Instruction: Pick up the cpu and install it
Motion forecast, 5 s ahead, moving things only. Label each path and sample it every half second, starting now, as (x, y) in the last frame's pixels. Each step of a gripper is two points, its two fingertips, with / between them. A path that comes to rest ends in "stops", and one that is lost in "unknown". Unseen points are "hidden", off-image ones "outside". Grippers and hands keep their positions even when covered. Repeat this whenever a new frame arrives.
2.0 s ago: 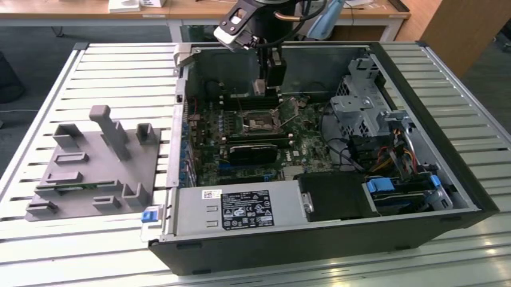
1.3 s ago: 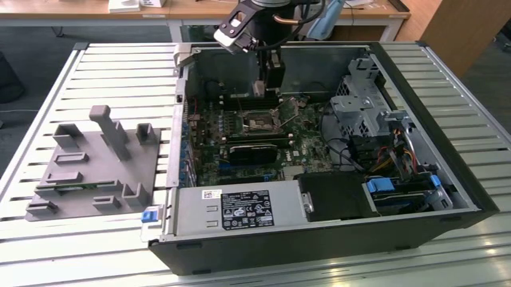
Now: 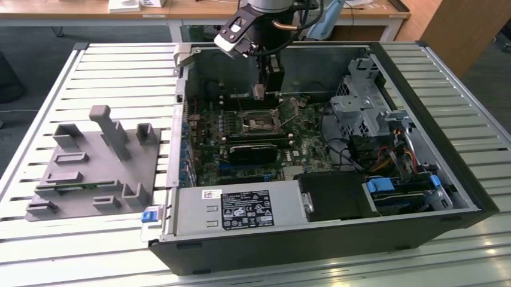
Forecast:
square silver CPU: (263, 95) (263, 96) (263, 97) (263, 99) (262, 101) (262, 103) (262, 105) (262, 106) (262, 106) stops
gripper: (268, 104)/(264, 90) (268, 105)/(264, 91) (268, 106)/(264, 92) (268, 108)/(264, 94) (267, 111)/(263, 97) (267, 114)/(263, 100) (267, 115)/(263, 101) (267, 116)/(263, 102) (267, 117)/(263, 103) (266, 118)/(263, 104) (266, 121)/(262, 107)

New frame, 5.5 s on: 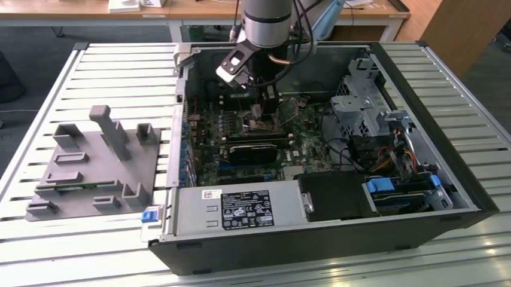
gripper: (265, 123)/(262, 109) (265, 125)/(262, 111) (264, 127)/(261, 113) (264, 128)/(260, 115) (263, 129)/(260, 115) (263, 130)/(259, 116) stops

